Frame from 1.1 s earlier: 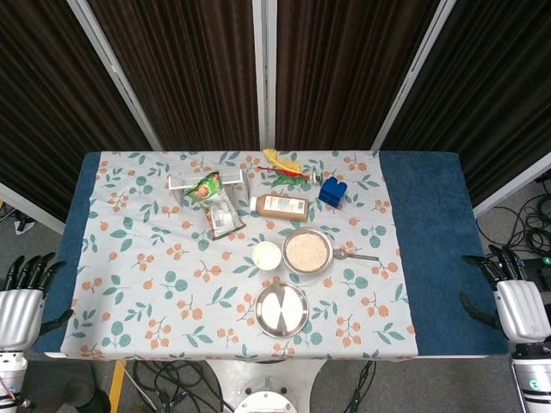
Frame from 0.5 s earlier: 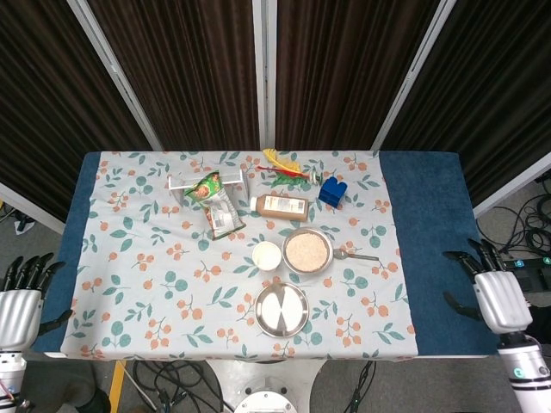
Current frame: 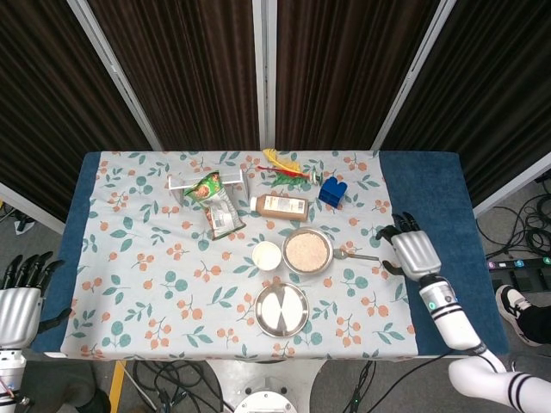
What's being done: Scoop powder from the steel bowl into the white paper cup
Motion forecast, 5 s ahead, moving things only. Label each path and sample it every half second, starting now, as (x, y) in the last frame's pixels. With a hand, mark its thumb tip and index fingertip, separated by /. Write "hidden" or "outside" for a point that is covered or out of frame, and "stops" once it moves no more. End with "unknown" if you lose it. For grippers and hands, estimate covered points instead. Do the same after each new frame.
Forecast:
metal spoon: (355, 256) (355, 256) (355, 256) (355, 256) (355, 256) (354, 245) (339, 239) (322, 240) (317, 242) (319, 241) (319, 238)
right robot hand: (383, 262)/(376, 237) (366, 259)/(362, 244) (361, 262)/(357, 251) (360, 261)/(357, 253) (360, 260)/(357, 254) (359, 249)/(354, 243) (343, 242)/(337, 235) (325, 241)/(320, 235) (320, 243)/(315, 237) (323, 244)/(316, 235) (325, 242)/(316, 230)

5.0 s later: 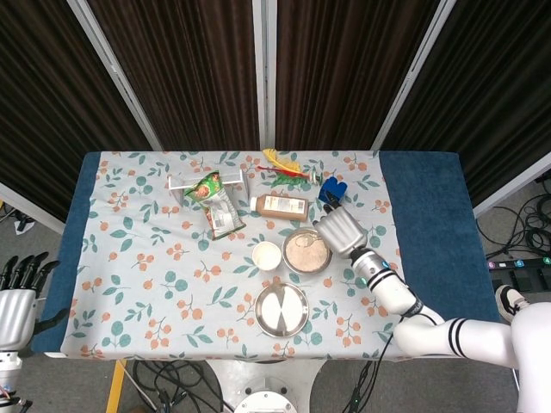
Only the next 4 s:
metal spoon: (319, 238) (288, 246) (279, 239) (275, 236) (275, 237) (280, 247) (285, 269) (286, 306) (291, 311)
right robot hand: (325, 242)/(316, 230) (290, 247)/(281, 235) (283, 237)/(279, 230) (280, 232)/(279, 225) (281, 233)/(279, 226) (283, 246)/(278, 239) (285, 271)/(277, 262) (284, 305)/(275, 294) (285, 310)/(275, 299)

